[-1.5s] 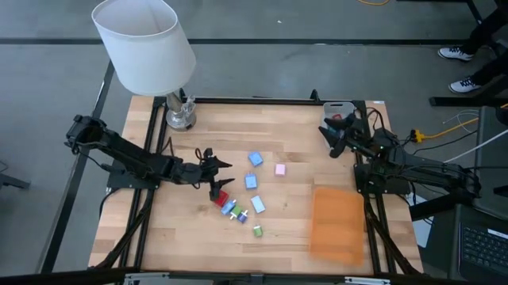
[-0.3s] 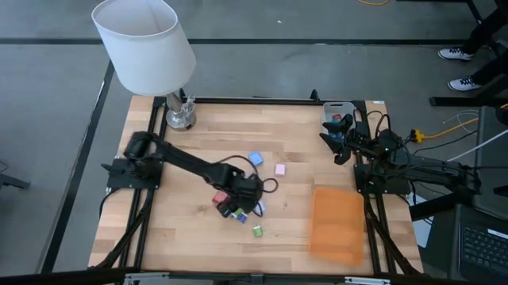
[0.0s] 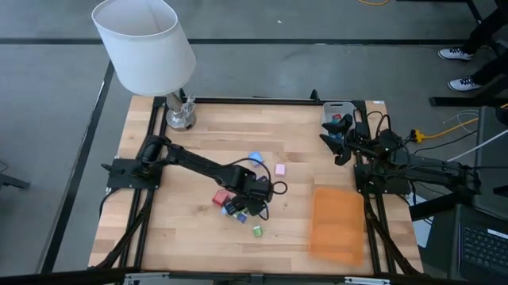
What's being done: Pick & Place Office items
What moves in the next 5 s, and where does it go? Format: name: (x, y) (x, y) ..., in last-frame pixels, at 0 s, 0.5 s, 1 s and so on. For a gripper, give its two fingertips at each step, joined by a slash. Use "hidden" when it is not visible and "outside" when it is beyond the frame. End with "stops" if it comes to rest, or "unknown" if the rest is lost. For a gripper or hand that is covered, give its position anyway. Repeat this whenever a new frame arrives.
pale blue adapter: (258, 204) hidden hidden hidden hidden (284, 154) (295, 126) (298, 124) (303, 123) stops
robot's left gripper: (258, 198)/(248, 205) (263, 195)/(252, 202) (261, 198)/(252, 203) (261, 198)/(255, 203) (274, 193)/(269, 200) (282, 145)/(280, 153) (292, 115)/(292, 124) (296, 120)/(294, 127) (301, 115)/(300, 122) (301, 118)/(300, 125) (302, 119)/(301, 126)
robot's right gripper: (320, 135)/(321, 124) (320, 134)/(322, 124) (320, 135)/(322, 124) (320, 135)/(322, 124) (321, 138)/(322, 126) (322, 139)/(323, 127) (322, 136)/(324, 124) (316, 128)/(320, 120) (305, 129)/(309, 120) (305, 128)/(307, 123) (306, 128)/(307, 125)

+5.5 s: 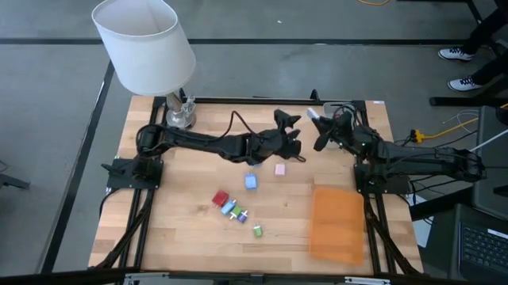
robot's left gripper: (300, 117)/(300, 130) (293, 135)/(294, 149) (290, 138)/(291, 152) (279, 145)/(278, 158) (270, 153)/(274, 167) (230, 151)/(238, 163) (234, 163)/(236, 177) (227, 175)/(226, 189) (230, 187)/(234, 198) (230, 200)/(236, 210) (226, 200)/(233, 210)
robot's right gripper: (313, 118)/(315, 116) (332, 116)/(335, 115) (331, 118)/(340, 116) (323, 118)/(333, 115) (315, 119)/(324, 115) (312, 120)/(320, 115) (312, 121)/(319, 116) (311, 122)/(319, 117) (311, 122)/(319, 117) (309, 122)/(316, 116) (308, 124)/(314, 118)

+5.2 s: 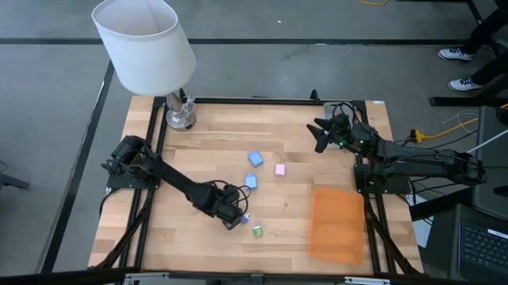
blue charger plug: hidden hidden (255, 188) (293, 192) (317, 203) (322, 207) (328, 214) (343, 227) stops
robot's left gripper: (225, 201)/(232, 211) (229, 200)/(231, 205) (255, 187)/(256, 193) (295, 190)/(294, 196) (321, 201)/(319, 207) (326, 206)/(323, 213) (327, 204)/(323, 215) (326, 204)/(322, 216) (299, 208)/(295, 220) (277, 200)/(277, 213) (244, 184)/(248, 196)

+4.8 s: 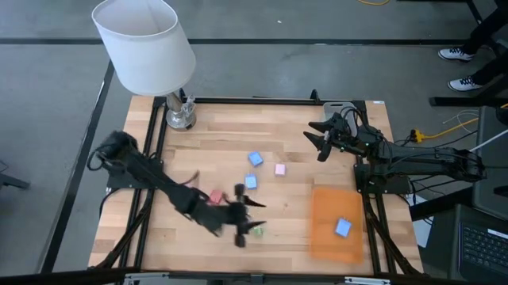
red charger plug: (215, 198) (215, 198) (215, 198) (215, 198) hidden hidden hidden hidden hidden (245, 190) (284, 192)
robot's left gripper: (267, 206)/(267, 219) (227, 177)/(232, 186) (212, 181)/(220, 189) (210, 183)/(219, 191) (214, 187)/(224, 194) (211, 191)/(221, 199) (210, 195)/(220, 203) (206, 198)/(215, 207) (208, 197)/(214, 205) (245, 185)/(248, 195) (288, 183)/(288, 194)

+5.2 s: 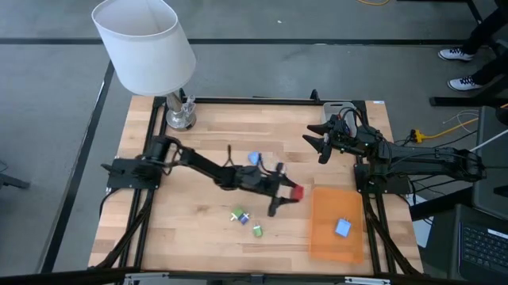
red charger plug: (297, 192) (317, 198) (324, 200) (321, 202) stops
robot's left gripper: (301, 189)/(300, 200) (323, 192)/(319, 204) (333, 200)/(328, 212) (335, 199)/(330, 215) (336, 209)/(327, 226) (294, 198)/(288, 216) (241, 188)/(246, 204) (219, 190)/(228, 201) (212, 187)/(216, 198) (220, 202)/(215, 215) (210, 223)/(201, 235)
robot's right gripper: (303, 135)/(306, 126) (303, 137)/(305, 127) (303, 137)/(305, 127) (303, 136)/(305, 127) (302, 137)/(305, 127) (303, 138)/(305, 127) (303, 147)/(302, 135) (269, 138)/(275, 129) (268, 118)/(278, 111) (270, 134)/(280, 131) (263, 146)/(273, 143)

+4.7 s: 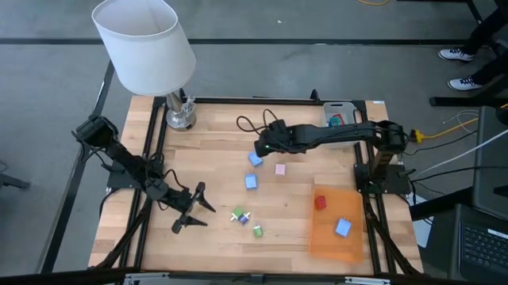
robot's left gripper: (216, 213)/(209, 225) (205, 230)/(194, 242) (201, 234)/(189, 245) stops
robot's right gripper: (267, 143)/(277, 140) (259, 151)/(269, 147) (253, 156)/(263, 154) (268, 165)/(282, 163) (270, 167)/(285, 167) (273, 165)/(287, 165) (276, 168)/(289, 168) (275, 171)/(287, 171) (275, 171)/(284, 171) (267, 167)/(277, 166) (290, 196)/(300, 194)

